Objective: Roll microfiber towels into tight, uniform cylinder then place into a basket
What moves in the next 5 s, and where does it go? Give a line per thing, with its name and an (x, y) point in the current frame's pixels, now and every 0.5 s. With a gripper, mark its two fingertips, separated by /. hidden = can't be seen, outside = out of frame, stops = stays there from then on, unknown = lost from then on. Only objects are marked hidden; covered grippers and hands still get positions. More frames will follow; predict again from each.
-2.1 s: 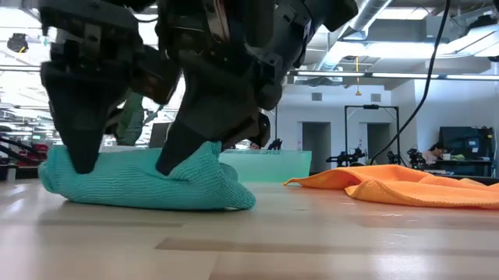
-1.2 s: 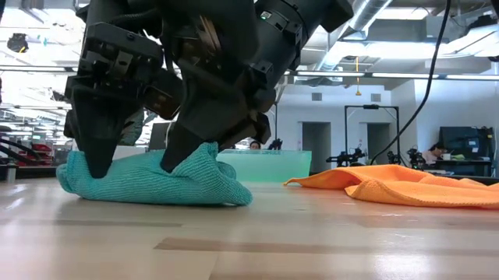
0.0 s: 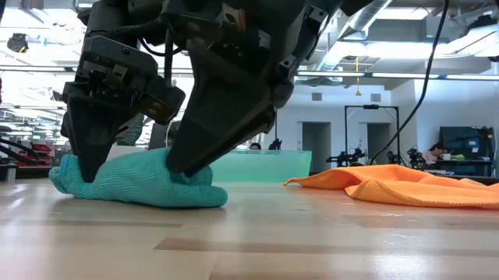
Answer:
teal microfiber towel: (140, 179) (143, 173) (142, 173) (138, 179) (136, 181) (138, 181) (141, 181) (139, 176) (140, 176) (148, 180) (159, 183)
robot's left gripper: (88, 186)/(88, 186) (88, 186)/(88, 186) (86, 186)/(86, 186) (81, 186)/(81, 186) (82, 186)/(82, 185) (92, 187)/(92, 187) (93, 188)/(89, 184) (100, 112)/(86, 101) (108, 143)/(81, 144) (130, 163)/(117, 169) (137, 184)/(132, 191)
robot's right gripper: (172, 166)/(183, 170) (138, 104)/(151, 113) (130, 116)/(142, 122) (169, 161)/(180, 161) (185, 189)/(196, 186) (188, 199)/(199, 196) stops

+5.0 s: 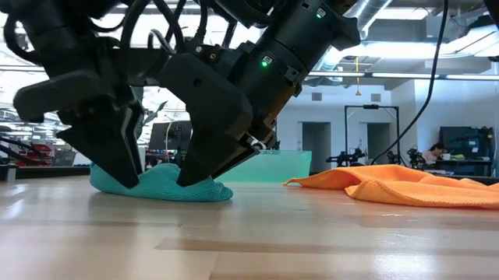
robot's left gripper: (137, 184)/(132, 191) (123, 196)/(121, 202) (111, 198)/(117, 200) (113, 198)/(120, 200) (114, 199)/(120, 200) (114, 199)/(120, 200) (116, 198)/(122, 199) (117, 197)/(123, 199) (118, 197)/(124, 198) (119, 197)/(124, 198) (122, 195)/(126, 197)
robot's right gripper: (188, 201)/(199, 198) (188, 203)/(199, 199) (195, 198)/(210, 193) (225, 195)/(236, 189) (290, 155)/(292, 147) (355, 138)/(355, 130) (277, 117)/(283, 121) (233, 127)/(245, 137) (202, 119)/(216, 136) (192, 184)/(206, 191) (201, 199)/(209, 203)

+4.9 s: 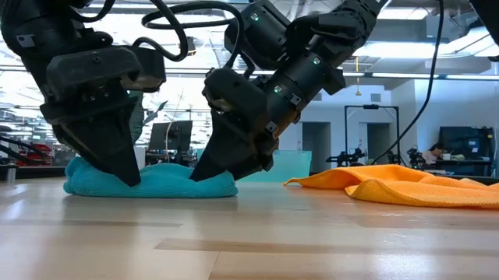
teal microfiber towel: (150, 180) (151, 177) (159, 174) (175, 164) (196, 149) (231, 89) (249, 138) (249, 148) (248, 159) (248, 167) (249, 170)
robot's left gripper: (120, 196)/(124, 198) (126, 169)/(126, 173) (80, 98)/(81, 99) (81, 137)/(82, 137) (90, 129)/(90, 128) (89, 128)/(89, 128) (95, 128)/(95, 127) stops
robot's right gripper: (198, 195)/(209, 201) (206, 202)/(207, 203) (215, 205)/(216, 205) (232, 170)/(233, 170) (231, 140)/(232, 141) (252, 86)/(253, 87) (267, 129)/(268, 130) (256, 148)/(257, 149) (259, 152)/(260, 153) (264, 156)/(266, 157) (264, 157)/(269, 160)

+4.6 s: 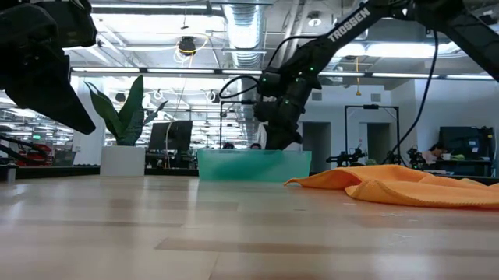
orange microfiber towel: (404, 187) (404, 187) (404, 187) (404, 187) (404, 187) (404, 187) (404, 187) (404, 187) (404, 187) (404, 187) (392, 188)
robot's left gripper: (93, 131)/(93, 130) (93, 131)/(93, 130) (93, 131)/(93, 130) (93, 131)/(93, 130) (104, 128)/(105, 128) (141, 133)/(142, 133) (161, 121)/(163, 121) (211, 96)/(213, 95) (215, 101)/(217, 100) stops
robot's right gripper: (266, 157)/(268, 158) (265, 157)/(272, 160) (273, 148)/(279, 153) (274, 92)/(275, 100) (356, 136)/(351, 138) (375, 147)/(374, 149) (341, 129)/(343, 135) (388, 166)/(391, 168) (355, 161)/(360, 165) (322, 154)/(329, 157) (307, 192)/(316, 193)

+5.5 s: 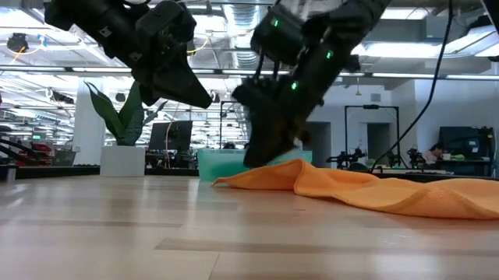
orange microfiber towel: (374, 191) (374, 191) (374, 191) (362, 195) (350, 199) (348, 200) (348, 200) (315, 202) (260, 205) (225, 207) (217, 206)
robot's left gripper: (211, 106)/(212, 104) (210, 107)/(211, 106) (215, 107)/(216, 105) (215, 108)/(216, 107) (207, 114)/(208, 113) (211, 110)/(212, 108) (267, 140)/(268, 139) (241, 198)/(241, 198) (149, 212)/(147, 213) (99, 182)/(97, 183) (108, 140)/(106, 141)
robot's right gripper: (244, 164)/(252, 167) (327, 117)/(328, 122) (356, 157)/(355, 159) (339, 209)/(341, 213) (245, 137)/(250, 151) (305, 90)/(308, 98) (337, 64)/(339, 71) (334, 74)/(337, 79) (334, 74)/(337, 79) (334, 74)/(337, 79) (331, 67)/(333, 73)

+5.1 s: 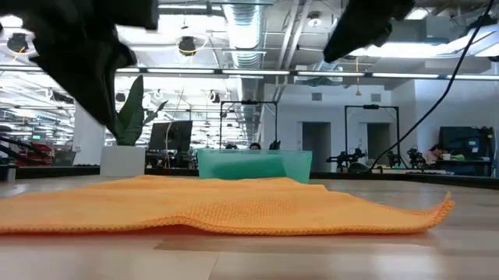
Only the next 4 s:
robot's left gripper: (110, 126)/(108, 126) outside (92, 21)/(84, 19) (21, 83)/(10, 82) (35, 62)/(24, 59) (27, 71)/(2, 64) outside outside outside
robot's right gripper: (326, 55)/(327, 62) outside outside/(330, 11) (307, 46)/(290, 48) (399, 38)/(361, 41) (392, 41)/(359, 54) (406, 41)/(354, 59) (407, 40)/(353, 60) (471, 130)/(403, 131)

